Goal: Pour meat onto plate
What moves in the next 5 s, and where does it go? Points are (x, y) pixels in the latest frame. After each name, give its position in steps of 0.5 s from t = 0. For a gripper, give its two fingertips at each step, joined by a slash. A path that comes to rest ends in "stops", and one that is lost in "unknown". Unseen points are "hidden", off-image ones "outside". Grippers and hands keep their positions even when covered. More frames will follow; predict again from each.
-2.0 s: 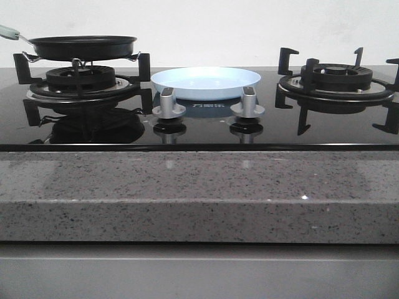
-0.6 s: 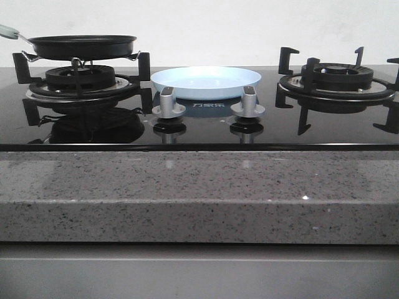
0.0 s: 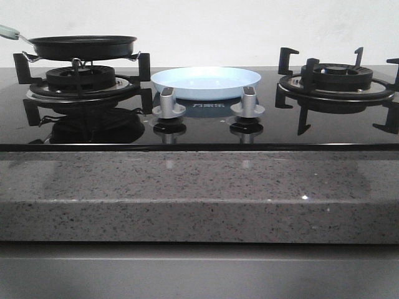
light blue plate: (206, 83) (206, 83) (206, 83) (206, 83) (206, 83) (206, 83) (206, 76) (208, 59) (207, 57) (204, 80) (201, 88)
robot's right gripper: outside outside outside outside (285, 16)/(320, 21) (254, 52)/(282, 55) (243, 76)/(264, 79) (248, 74)/(250, 74) (252, 14)/(254, 14) (267, 44)/(269, 44) (265, 59)/(267, 59)

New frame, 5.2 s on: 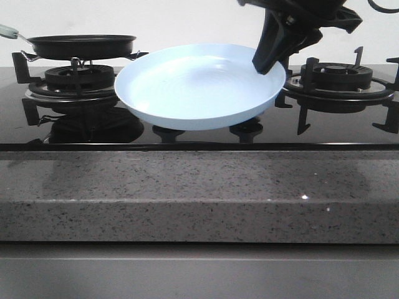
black frying pan: (81, 47) (81, 47) (81, 47) (81, 47) (82, 46) (83, 45) (92, 28) (104, 6) (143, 3) (165, 9) (167, 8)
brown meat pieces: hidden hidden hidden hidden hidden hidden hidden hidden hidden (166, 21) (171, 56)
robot's left gripper: outside outside outside outside (6, 31)/(12, 5) (8, 22)/(10, 12) (9, 15)/(11, 4) outside outside outside outside

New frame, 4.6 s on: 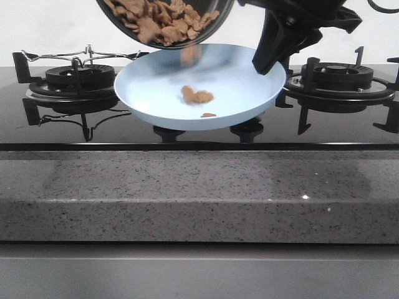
black frying pan: (165, 10) (167, 7) (172, 4) (142, 8) (84, 10) (79, 33) (76, 38) (78, 45) stops
brown meat pieces: (164, 25) (173, 65) (181, 96) stops
robot's left gripper: outside outside outside outside outside outside outside (2, 17)/(5, 3) outside outside outside

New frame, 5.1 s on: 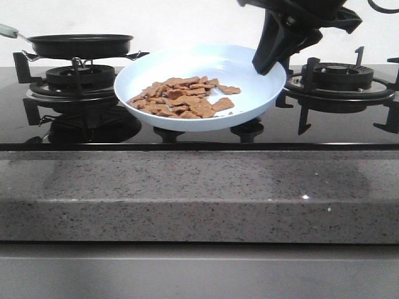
light blue plate: (200, 87) (200, 87) (206, 70) (215, 46) (215, 51) (210, 70) (206, 87) stops
brown meat pieces: (183, 98) (183, 98) (190, 80) (200, 54) (201, 57) (197, 74) (194, 88) stops
robot's right gripper: (265, 59)/(266, 59) (265, 59)/(266, 59) (265, 59)/(266, 59) (280, 18)/(281, 19) (257, 45)/(259, 46) (251, 64)/(259, 66) (258, 34)/(276, 38) outside outside outside outside

